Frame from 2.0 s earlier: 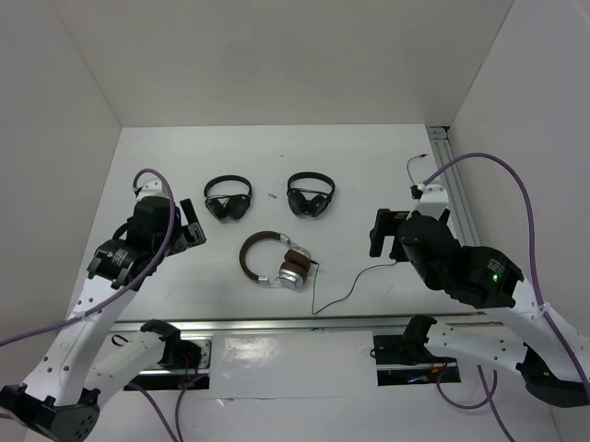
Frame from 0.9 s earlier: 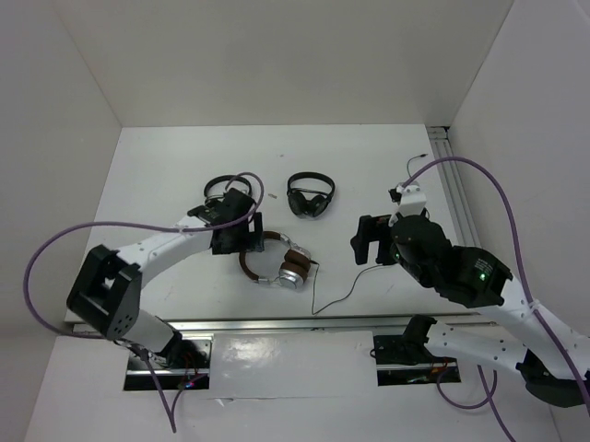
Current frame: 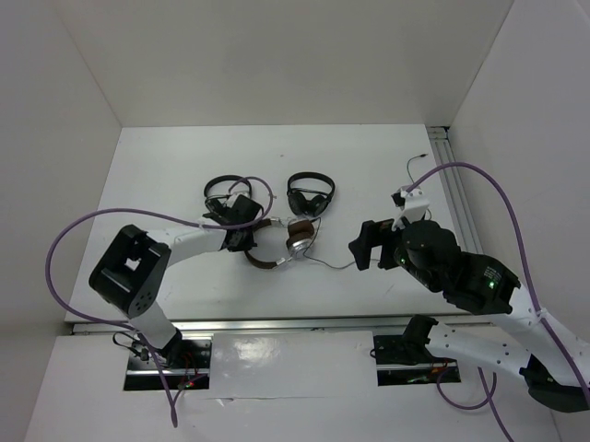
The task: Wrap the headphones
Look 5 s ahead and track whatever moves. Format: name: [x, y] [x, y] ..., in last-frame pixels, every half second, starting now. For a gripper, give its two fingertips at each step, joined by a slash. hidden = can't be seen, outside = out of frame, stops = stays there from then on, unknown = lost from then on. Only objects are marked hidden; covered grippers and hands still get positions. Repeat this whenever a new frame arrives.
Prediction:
brown and silver headphones: [279, 242] [302, 251] [272, 191] [240, 172] [228, 169] [226, 167] [245, 183] [266, 209] [259, 226] [272, 249] [282, 282]
robot's left gripper: [247, 247]/[247, 247] [263, 244]/[263, 244] [220, 186]/[220, 186] [187, 168]/[187, 168] [174, 167]/[174, 167] [176, 166]/[176, 166] [176, 168]/[176, 168] [229, 191]/[229, 191] [210, 197]/[210, 197] [238, 215]/[238, 215] [266, 242]/[266, 242]
robot's right gripper: [350, 244]/[383, 235] [340, 232]/[372, 222] [322, 227]/[351, 213] [307, 210]/[315, 206] [298, 214]/[310, 204] [297, 217]/[305, 209] [311, 214]/[311, 214] [320, 217]/[320, 217] [328, 233]/[328, 233] [347, 227]/[347, 227] [339, 241]/[339, 241]

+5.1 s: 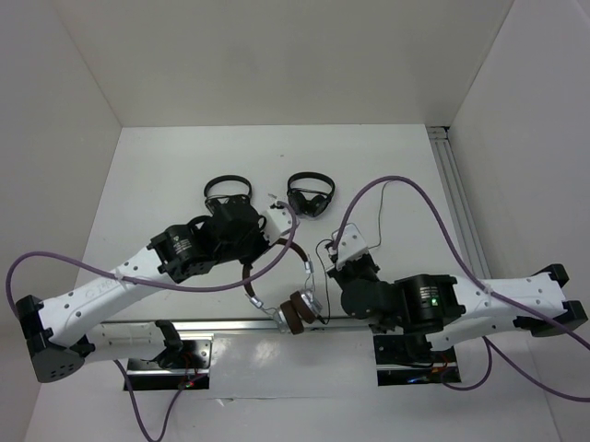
brown and silver headphones: [284, 286] [285, 303] [279, 309] [283, 292] [285, 260] [280, 231] [276, 196] [273, 167] [265, 166] [257, 166] [268, 204]
robot's left gripper: [267, 246]/[267, 246] [277, 261]/[277, 261] [274, 263]/[274, 263] [271, 243]/[271, 243] [259, 217]/[259, 217] [244, 197]/[244, 197] [229, 177]/[229, 177] [222, 158]/[222, 158] [213, 170]/[213, 170] [214, 175]/[214, 175] [221, 201]/[221, 201]
robot's right gripper: [336, 243]/[336, 243] [317, 260]/[317, 260] [322, 245]/[322, 245] [307, 245]/[307, 245] [294, 234]/[304, 225] [293, 228]/[302, 220] [295, 236]/[296, 235] [285, 252]/[285, 252] [273, 265]/[273, 265] [260, 272]/[260, 272] [272, 257]/[272, 257]

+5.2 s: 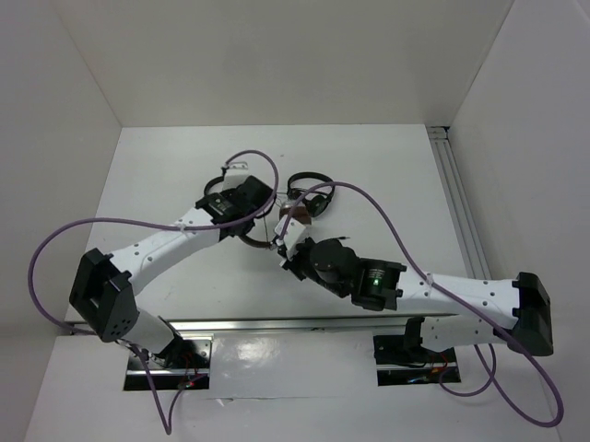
brown and silver headphones: [272, 219] [281, 261] [288, 274] [286, 277] [278, 269] [281, 260] [289, 257] [291, 227] [293, 198] [286, 190] [280, 181]
robot's left gripper: [233, 217]/[233, 217] [245, 249]/[245, 249] [254, 262]/[254, 262] [252, 258]/[252, 258] [242, 240]/[242, 240] [244, 241]/[244, 241] [252, 235]/[252, 235] [261, 204]/[261, 204] [247, 182]/[247, 182] [243, 179]/[243, 179] [238, 177]/[238, 177]
robot's right gripper: [279, 248]/[279, 248] [296, 240]/[296, 240] [311, 222]/[311, 222] [305, 215]/[305, 215] [294, 207]/[294, 207] [309, 192]/[309, 192] [297, 198]/[297, 198] [281, 221]/[283, 219] [285, 234]/[285, 234] [285, 240]/[287, 239] [286, 240]/[287, 240]

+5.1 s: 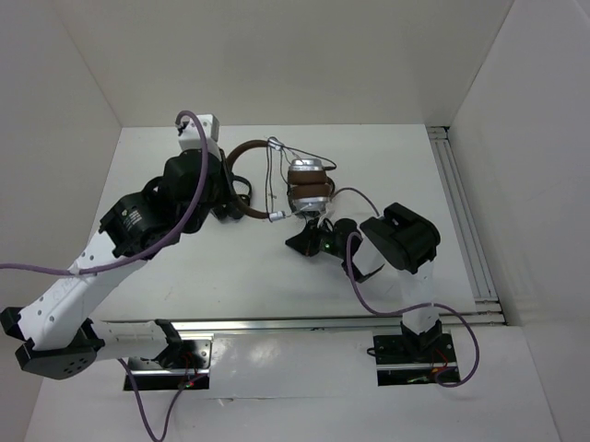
brown and silver headphones: [278, 180] [254, 151] [240, 155] [237, 157] [236, 156] [243, 167] [263, 177] [271, 208] [276, 232] [280, 251] [276, 247]
robot's left gripper: [231, 173]/[231, 173] [210, 153]/[210, 153] [194, 160]/[194, 160] [201, 166]/[201, 166] [203, 167]/[203, 167] [206, 172]/[206, 172] [224, 169]/[224, 169] [242, 191]/[242, 191] [257, 215]/[257, 215] [249, 229]/[249, 229] [247, 220]/[247, 220]
robot's right gripper: [286, 241]/[287, 241] [273, 262]/[275, 261] [265, 276]/[266, 275] [257, 282]/[258, 280] [251, 285]/[252, 283] [241, 259]/[242, 257] [269, 238]/[270, 236] [288, 212]/[290, 210] [314, 186]/[316, 185] [315, 183]/[317, 181] [293, 198]/[295, 196]

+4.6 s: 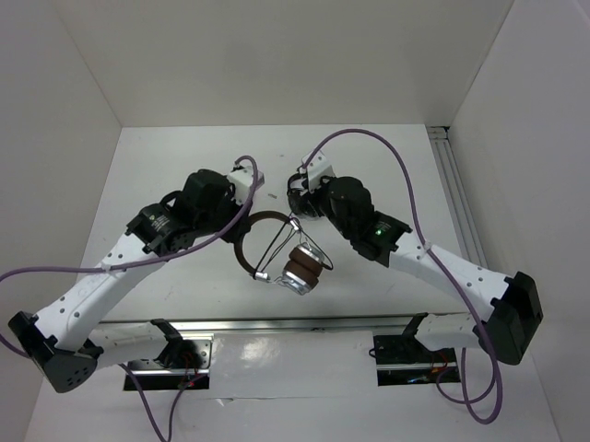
brown and silver headphones: [280, 252] [275, 245] [273, 240] [274, 226] [276, 234] [292, 243] [303, 252] [308, 256] [311, 255] stops
robot's left gripper: [249, 228]/[249, 228] [245, 215]/[245, 215] [242, 209]/[242, 209] [239, 204]/[239, 204] [247, 207]/[247, 207] [282, 214]/[282, 214] [297, 220]/[297, 220] [306, 228]/[306, 228] [307, 224]/[308, 226] [303, 212]/[312, 234] [305, 178]/[322, 203]
robot's right gripper: [311, 184]/[313, 183] [287, 210]/[288, 208] [282, 227]/[286, 218] [293, 238]/[312, 221] [351, 211]/[382, 214] [375, 200]/[406, 213] [369, 203]/[400, 213] [365, 206]/[396, 215] [364, 206]/[395, 215] [362, 207]/[394, 214] [359, 206]/[390, 212]

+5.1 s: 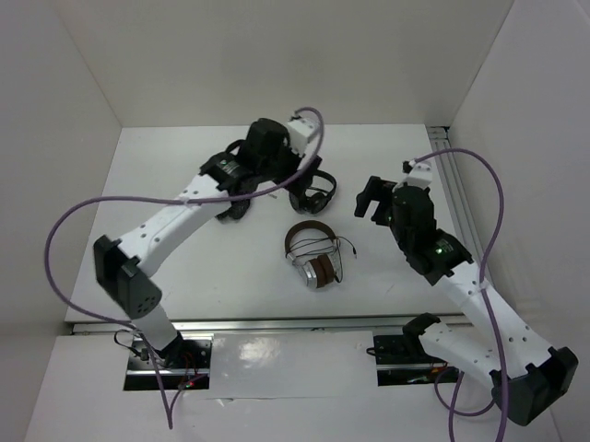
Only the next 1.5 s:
robot's left gripper: [284, 163]/[310, 182] [178, 216]/[212, 221] [146, 250]/[177, 251] [152, 251]/[184, 252]
robot's right gripper: [359, 196]/[391, 201] [395, 191]/[430, 196] [446, 225]/[484, 232] [444, 228]/[483, 236]

